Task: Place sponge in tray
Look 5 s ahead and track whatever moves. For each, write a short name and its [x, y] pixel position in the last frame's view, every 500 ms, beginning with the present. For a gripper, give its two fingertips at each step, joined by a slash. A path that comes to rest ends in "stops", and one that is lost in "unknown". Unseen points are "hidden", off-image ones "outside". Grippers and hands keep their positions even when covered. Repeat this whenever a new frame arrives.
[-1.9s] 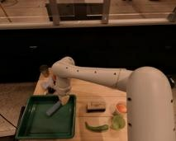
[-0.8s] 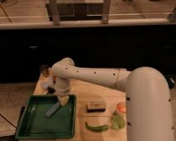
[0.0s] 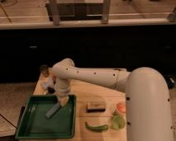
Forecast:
blue-grey sponge: [54, 110] [54, 110] [54, 110] [55, 111] [55, 111] [55, 111] [55, 111] [59, 113] [61, 111] stops
robot's right gripper: [62, 107]/[61, 105] [63, 108]/[60, 105] [64, 109]/[60, 105] [64, 109]/[60, 105] [64, 109]/[60, 105] [64, 109]/[60, 105] [65, 109]/[59, 104] [66, 110]/[58, 103] [66, 109]/[58, 103] [63, 108]/[58, 104] [65, 109]/[57, 103]

